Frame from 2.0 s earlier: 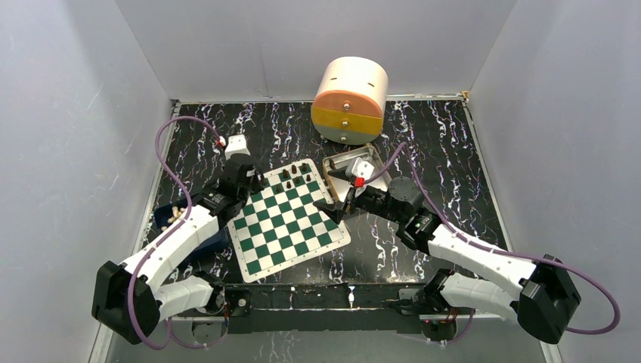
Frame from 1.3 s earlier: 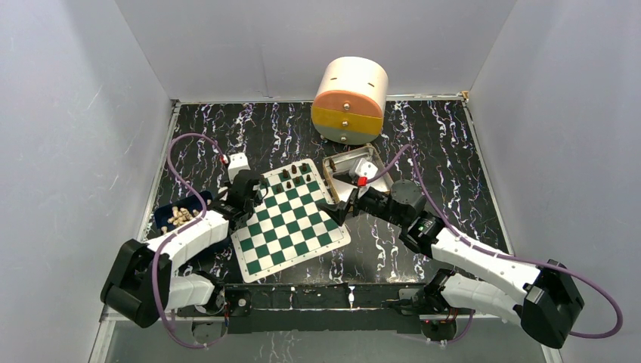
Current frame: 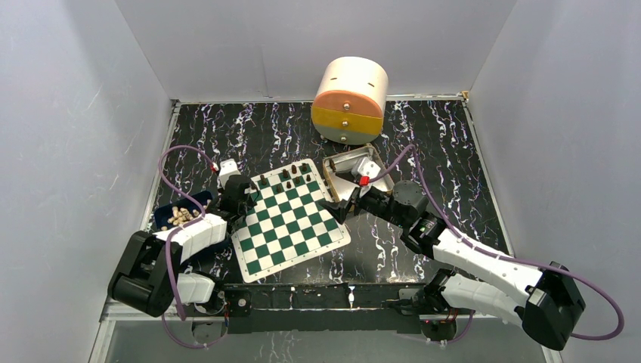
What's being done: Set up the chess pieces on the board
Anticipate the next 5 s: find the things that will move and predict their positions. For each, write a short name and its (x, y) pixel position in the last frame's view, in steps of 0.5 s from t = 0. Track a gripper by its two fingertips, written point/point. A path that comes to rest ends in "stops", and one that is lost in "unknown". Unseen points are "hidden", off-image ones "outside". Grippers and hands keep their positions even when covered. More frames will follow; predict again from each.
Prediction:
robot's left gripper: (241, 196)/(244, 195) (241, 197)/(245, 196) (241, 198)/(245, 197) (236, 200)/(246, 196) (234, 176)/(253, 172) (237, 184)/(265, 185) (231, 183)/(260, 186) (220, 181)/(250, 182) stops
robot's right gripper: (318, 200)/(334, 174) (319, 199)/(335, 174) (320, 200)/(337, 174) (321, 200)/(338, 175) (318, 183)/(342, 171) (338, 170)/(359, 157) (352, 180)/(357, 167) (353, 179)/(354, 170) stops

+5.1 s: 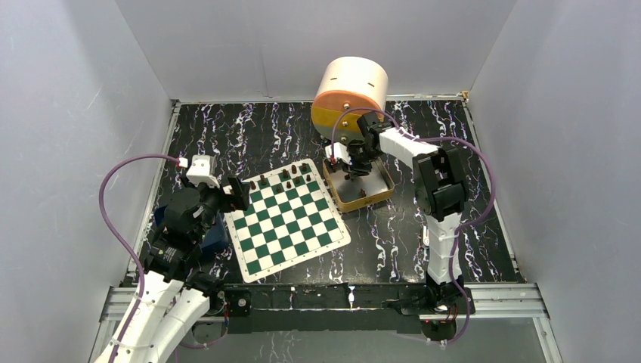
dark chess pawn: (348, 176) (337, 174) (327, 172) (317, 170) (301, 179) (290, 185) (289, 185) (287, 184) (281, 183) hidden hidden
robot's left gripper: (218, 180)/(249, 182) (219, 180)/(249, 182) (231, 185)/(256, 186) (259, 176)/(276, 174) (280, 178)/(289, 176) (287, 179)/(292, 178) (286, 182)/(294, 180) (289, 182)/(291, 182) (282, 180)/(284, 179) (264, 182)/(267, 182) (257, 191)/(261, 191)
robot's right gripper: (350, 178)/(349, 173) (349, 177)/(349, 174) (347, 160)/(348, 157) (320, 172)/(321, 168) (297, 185)/(298, 181) (292, 187)/(293, 184) (290, 187)/(291, 184) (290, 186)/(291, 183) (292, 195)/(297, 181) (306, 198)/(318, 173) (314, 200)/(328, 176)

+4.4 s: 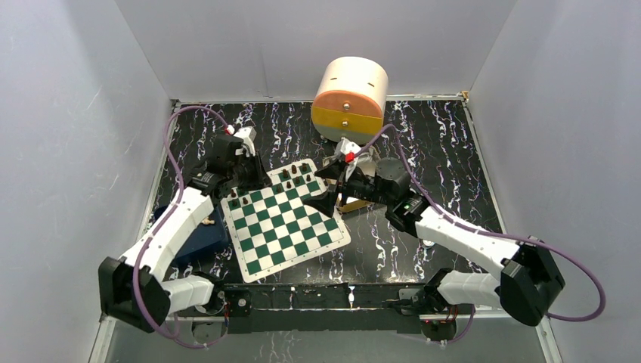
robot's left gripper: (267, 181)/(270, 180) (258, 187)/(262, 187) (255, 195)/(258, 195) (254, 195)/(257, 194) (254, 195)/(257, 194) (253, 194)/(256, 194) (253, 193)/(256, 193) (251, 193)/(259, 193) (246, 179)/(260, 177) (239, 180)/(264, 181) (237, 193)/(264, 195)
robot's right gripper: (303, 199)/(314, 173) (313, 200)/(327, 176) (316, 200)/(332, 178) (316, 200)/(332, 177) (316, 200)/(332, 177) (316, 200)/(332, 177) (317, 200)/(332, 177) (316, 202)/(332, 180) (313, 186)/(335, 174) (337, 168)/(348, 164) (339, 172)/(345, 170)

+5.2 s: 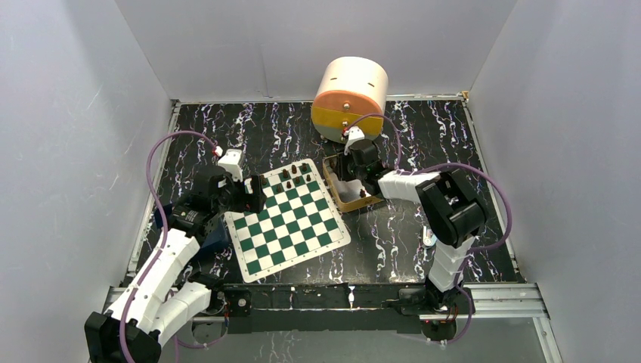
dark chess pawn: (333, 165) (333, 165) (333, 165) (333, 165) hidden hidden hidden hidden hidden hidden (301, 156)
robot's left gripper: (238, 193)/(266, 197) (236, 194)/(264, 197) (235, 193)/(262, 196) (234, 192)/(261, 195) (234, 193)/(260, 196) (234, 193)/(260, 196) (233, 193)/(259, 195) (232, 193)/(258, 195) (232, 193)/(258, 195) (236, 190)/(260, 190) (253, 160)/(272, 159)
robot's right gripper: (335, 169)/(341, 168) (331, 163)/(336, 161) (331, 162)/(336, 160) (333, 163)/(336, 163) (339, 164)/(341, 164) (336, 166)/(340, 164) (334, 168)/(340, 166) (332, 166)/(339, 163) (335, 165)/(338, 163) (337, 157)/(340, 156) (312, 149)/(314, 151)

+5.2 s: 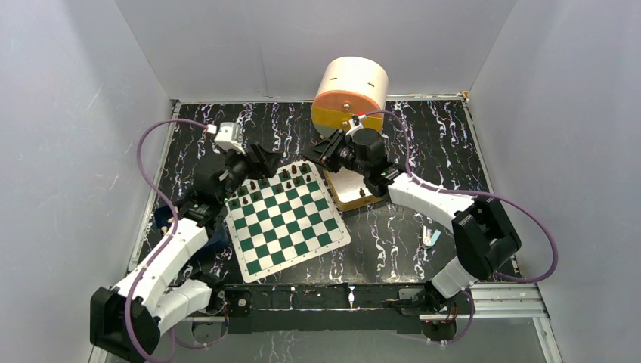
dark chess pawn: (301, 156) (298, 156) (296, 156) (298, 156) (299, 158) (298, 169) (296, 197) (300, 209) (306, 209) stops
robot's left gripper: (263, 152)/(282, 153) (283, 151)/(300, 157) (286, 150)/(302, 156) (287, 150)/(303, 156) (297, 155)/(300, 156) (294, 164)/(297, 165) (285, 164)/(287, 165) (276, 179)/(281, 180) (250, 182)/(270, 182) (238, 194)/(265, 198) (231, 188)/(259, 193)
robot's right gripper: (303, 152)/(305, 154) (296, 147)/(297, 149) (298, 151)/(299, 154) (298, 151)/(300, 153) (298, 152)/(300, 154) (299, 161)/(300, 163) (303, 170)/(308, 175) (313, 183)/(320, 182) (307, 202)/(315, 201) (315, 204)/(322, 200) (313, 208)/(321, 203)

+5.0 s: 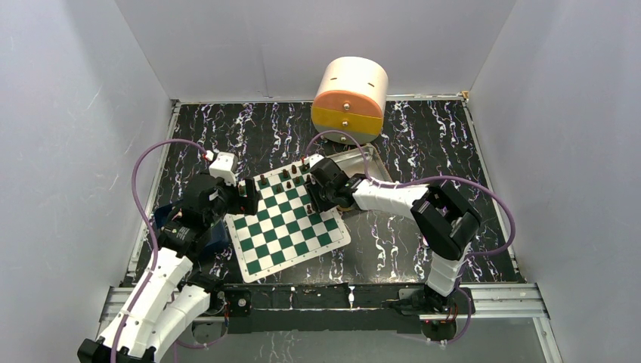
dark chess pawn: (309, 209) (314, 210) hidden hidden (294, 205) (290, 202) (287, 197) (280, 187) hidden hidden (266, 194)
robot's left gripper: (231, 188)/(259, 193) (230, 188)/(259, 193) (230, 190)/(259, 194) (254, 196)/(272, 195) (278, 201)/(289, 197) (285, 200)/(291, 197) (289, 196)/(290, 195) (280, 187)/(283, 186) (264, 179)/(267, 179) (263, 184)/(266, 183) (264, 190)/(266, 189)
robot's right gripper: (313, 208)/(321, 203) (313, 210)/(322, 205) (315, 208)/(320, 206) (311, 207)/(314, 205) (294, 204)/(296, 201) (290, 201)/(292, 199) (289, 201)/(292, 198) (289, 208)/(305, 193) (305, 203)/(324, 189) (308, 202)/(328, 189) (309, 201)/(329, 188)

